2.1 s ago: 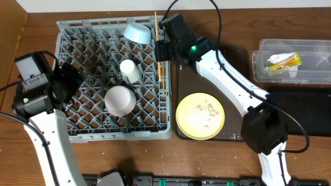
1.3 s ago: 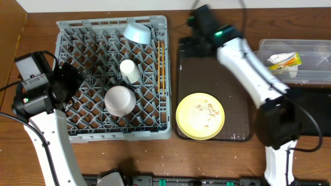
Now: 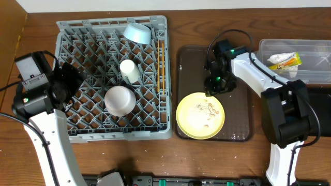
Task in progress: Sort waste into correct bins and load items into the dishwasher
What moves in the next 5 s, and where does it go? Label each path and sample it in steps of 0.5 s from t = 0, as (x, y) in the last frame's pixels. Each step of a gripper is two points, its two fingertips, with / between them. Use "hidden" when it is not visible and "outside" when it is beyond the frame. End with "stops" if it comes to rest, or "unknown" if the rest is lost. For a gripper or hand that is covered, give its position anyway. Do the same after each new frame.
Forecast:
yellow plate: (200, 116) (205, 105) (216, 90) (216, 90) (216, 90) (216, 90) (217, 88) (219, 78) (224, 70) (234, 63) (250, 58)
rice and food scraps: (205, 113) (213, 103) (219, 90) (219, 90) (219, 90) (219, 90) (220, 88) (224, 77) (229, 68) (239, 62) (256, 58)
right gripper: (208, 96)/(207, 90) (217, 93)/(214, 86) (237, 67)/(235, 58) (196, 74)/(193, 64) (185, 85)/(184, 77) (189, 92)/(194, 82) (194, 88)/(196, 84) (198, 74)/(199, 71) (201, 66)/(203, 63) (209, 58)/(211, 55) (224, 52)/(226, 49)

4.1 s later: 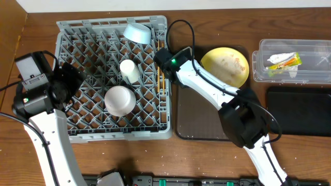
yellow plate: (225, 69) (236, 62) (258, 60) (290, 70) (304, 85) (311, 92) (312, 94) (308, 92) (308, 91) (306, 91) (303, 96)
rice and food scraps: (230, 67) (241, 61) (265, 60) (296, 72) (310, 89) (316, 99) (315, 104) (311, 101) (311, 100) (309, 101) (307, 105)
right gripper: (202, 65)/(203, 62) (211, 57)/(213, 54) (233, 52)/(235, 49) (270, 58)/(272, 55) (294, 66)/(297, 64) (305, 70)/(308, 68) (309, 71)/(309, 69) (306, 68)/(305, 66) (307, 67)/(305, 65) (305, 69)/(303, 67) (303, 73)/(300, 71)

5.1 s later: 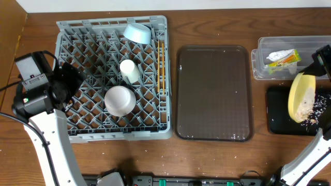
yellow plate: (302, 97) (306, 94) (305, 91) (299, 93) (297, 95) (301, 95) (297, 95) (299, 94) (300, 93) (299, 93) (295, 88)
right gripper: (302, 74)/(299, 72) (309, 72)/(307, 69) (311, 70)/(309, 66) (308, 72)/(305, 68) (307, 75)/(304, 71) (310, 74)/(307, 70) (308, 74)/(304, 71) (309, 74)/(306, 70) (311, 74)/(307, 70) (310, 74)/(307, 70) (307, 69)/(304, 65)

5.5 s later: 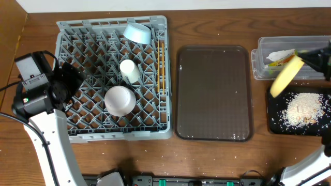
yellow plate: (287, 76) (230, 36) (187, 24) (151, 27) (152, 47) (154, 58) (155, 62) stops
clear plastic bin: (296, 58) (295, 49) stops
yellow-green snack wrapper: (284, 59) (281, 49) (281, 49) (281, 49) (281, 49) (281, 49) (281, 49) (281, 49) (281, 50) (282, 52) (283, 54)
crumpled white napkin: (283, 58) (281, 48) (281, 48) (281, 48) (281, 48) (281, 48) hidden hidden hidden hidden hidden
right gripper: (300, 58)/(297, 54) (235, 27)/(232, 23) (186, 19)/(184, 15) (146, 41)/(149, 39) (148, 54)/(150, 51) (151, 55)/(153, 51) (192, 40)/(193, 32) (233, 32)/(235, 22) (244, 38)/(247, 29) (246, 44)/(249, 36) (249, 51)/(251, 44)

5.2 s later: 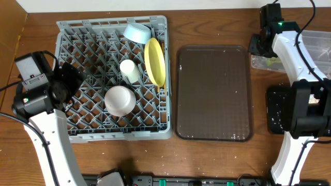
clear plastic bin: (296, 51) (295, 52) (296, 53) (299, 55) (299, 55) (299, 54) (299, 52) (299, 52) (300, 58) (298, 57) (297, 55)
yellow-green snack wrapper: (283, 55) (283, 56) (284, 57) (286, 59) (286, 59) (286, 59) (286, 59) (286, 59) (287, 63) (285, 61) (283, 59)
right gripper: (250, 53)/(251, 48) (251, 59)/(252, 53) (255, 61)/(256, 55) (262, 59)/(263, 54) (263, 56)/(264, 48) (264, 57)/(264, 45) (260, 57)/(260, 45) (259, 58)/(259, 47) (259, 56)/(260, 47) (258, 57)/(258, 47) (257, 59)/(256, 48)

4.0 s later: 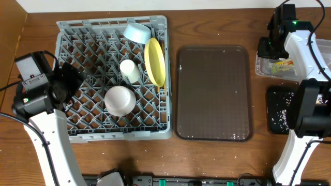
yellow-green snack wrapper: (287, 63) (285, 61) (283, 59) (282, 58) (282, 58) hidden hidden hidden (282, 57) stops
crumpled white napkin: (287, 60) (285, 59) (283, 57) (282, 55) (282, 55) hidden hidden hidden (282, 54) stops
right gripper: (259, 56)/(260, 47) (258, 57)/(258, 47) (257, 59)/(256, 48) (254, 58)/(255, 48) (258, 50)/(259, 34) (250, 63)/(249, 46) (240, 82)/(236, 64) (237, 95)/(231, 76) (236, 103)/(230, 85) (239, 108)/(245, 91) (244, 108)/(270, 97)

